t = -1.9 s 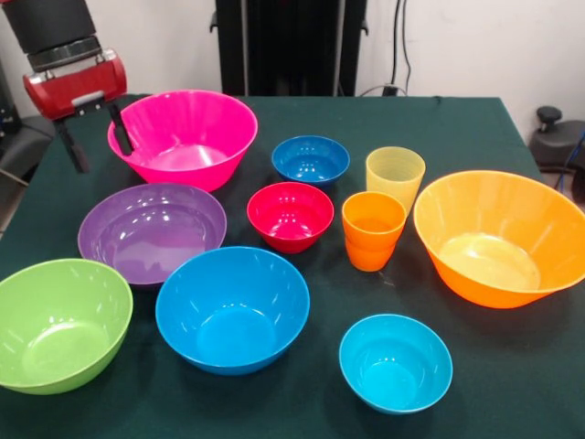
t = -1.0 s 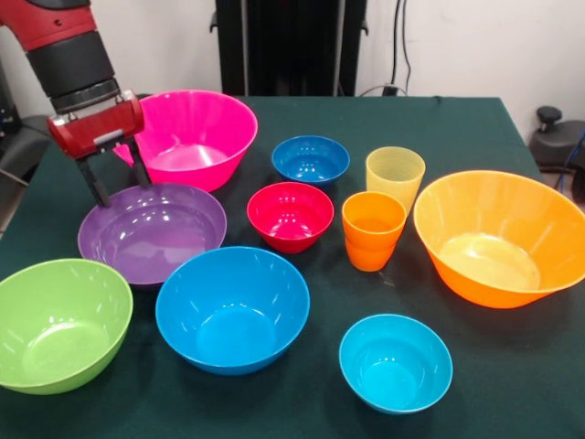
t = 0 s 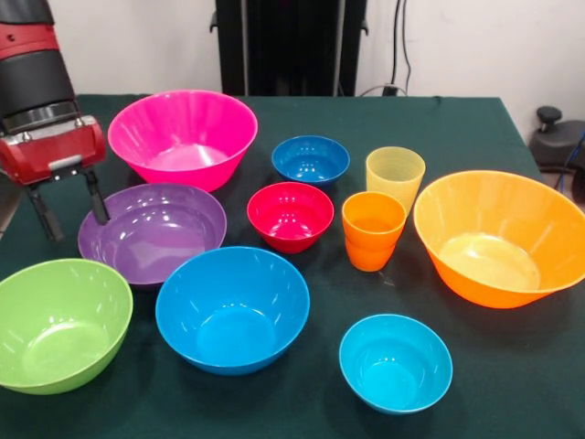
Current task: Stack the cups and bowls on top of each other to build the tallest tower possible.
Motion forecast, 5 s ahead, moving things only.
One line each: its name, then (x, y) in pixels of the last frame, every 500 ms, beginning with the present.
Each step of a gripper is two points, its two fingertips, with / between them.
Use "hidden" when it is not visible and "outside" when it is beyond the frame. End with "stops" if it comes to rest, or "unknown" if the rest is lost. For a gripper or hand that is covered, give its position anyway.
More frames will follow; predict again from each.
green bowl: (55, 326) (55, 326) (88, 327) (91, 330) (59, 332) (24, 328) (0, 323) (0, 308) (0, 285) (0, 241) (0, 137)
shallow purple bowl: (152, 236) (152, 236) (167, 236) (172, 239) (159, 242) (129, 240) (101, 235) (96, 237) (99, 241) (124, 232) (126, 232)
large blue bowl: (232, 311) (232, 311) (244, 317) (252, 321) stops
gripper: (106, 222)/(72, 235) (91, 249)/(58, 256) (167, 284)/(146, 291) (182, 291)/(160, 298) (123, 281)/(98, 286) (84, 273)/(55, 277) (50, 264)/(17, 266) (29, 267)/(29, 267) (27, 254)/(27, 254) (58, 208)/(58, 208) (45, 98)/(45, 98)

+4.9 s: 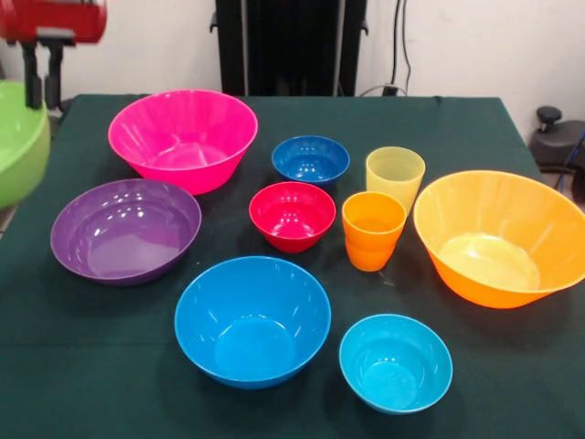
green bowl: (0, 145) (1, 91) (22, 85) (74, 76) (99, 69) (113, 57) (125, 49) (137, 45) (150, 53) (168, 73) (186, 92)
gripper: (52, 112)/(52, 112) (24, 50)/(24, 50) (93, 41)/(93, 41) (137, 36)/(137, 36) (155, 30)/(155, 30) (166, 14)/(166, 14) (177, 4)/(177, 4) outside (194, 2)/(194, 2) (212, 32)/(212, 32) (225, 47)/(225, 47)

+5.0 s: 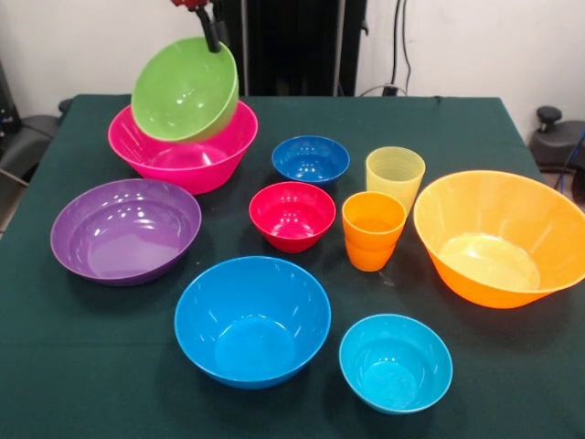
green bowl: (186, 91) (191, 103) (177, 124) (178, 131) (178, 134) (186, 139) (188, 140) (189, 141) (207, 151) (213, 160) (199, 171)
large pink bowl: (183, 141) (183, 141) (183, 141) (181, 142) (180, 143) (180, 143) (180, 143) (180, 143) (202, 144) (210, 152) (204, 167)
shallow purple bowl: (126, 232) (126, 232) (126, 232) (126, 232) (126, 232) (126, 232) (126, 232) (126, 232) (118, 239) (112, 243) (98, 250)
gripper: (225, 47)/(225, 47) (227, 61)/(227, 61) (214, 84)/(214, 84) (218, 96)/(218, 96) (219, 96)/(219, 96) (228, 92)/(210, 103) (229, 98)/(211, 109) (242, 136)/(224, 148) (239, 186)/(227, 195) (237, 194)/(227, 200) (189, 176)/(166, 183)

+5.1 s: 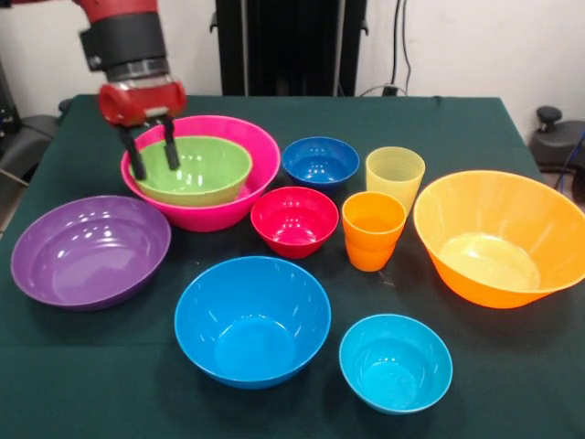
shallow purple bowl: (91, 253) (79, 257) stops
gripper: (175, 167)/(151, 175) (114, 96)/(88, 107) (91, 52)/(62, 60) (93, 63)/(65, 71) (110, 103)/(86, 112) (100, 113)/(82, 122) (78, 121)/(65, 127) (90, 135)/(76, 142) (114, 163)/(98, 169) (110, 181)/(98, 185) (93, 192)/(85, 193)

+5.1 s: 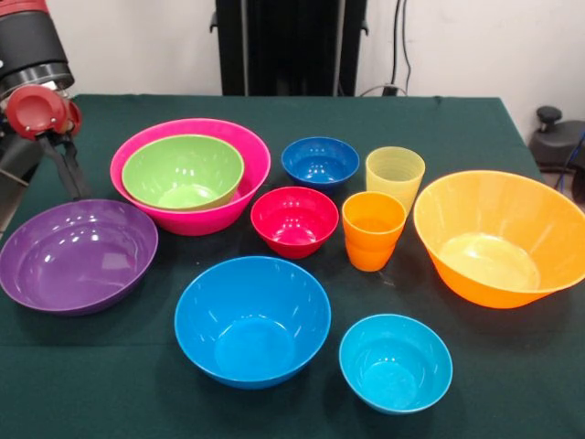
gripper: (91, 194)/(84, 195) (104, 202)/(97, 203) (120, 226)/(109, 226) (120, 233)/(111, 232) (100, 241)/(96, 241) (122, 215)/(132, 227) (154, 188)/(160, 208) (95, 181)/(93, 199) (65, 175)/(58, 192) (69, 177)/(63, 195) (79, 194)/(75, 211)

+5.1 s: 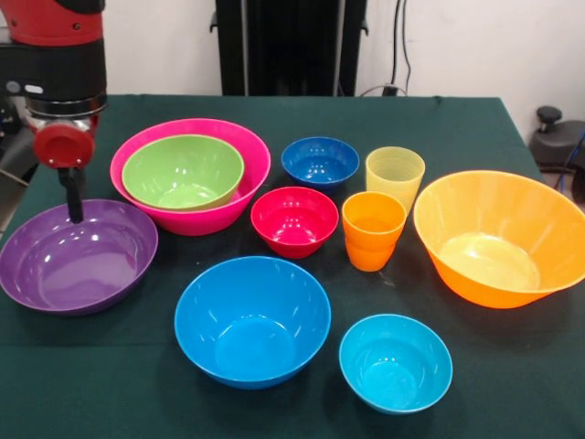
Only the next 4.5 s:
gripper: (85, 196)/(82, 214) (101, 196)/(101, 215) (100, 195)/(100, 214) (69, 194)/(67, 214) (18, 177)/(11, 196) (6, 171)/outside (33, 166)/(21, 185) (91, 125)/(83, 148) (123, 114)/(118, 138) (143, 105)/(139, 131)

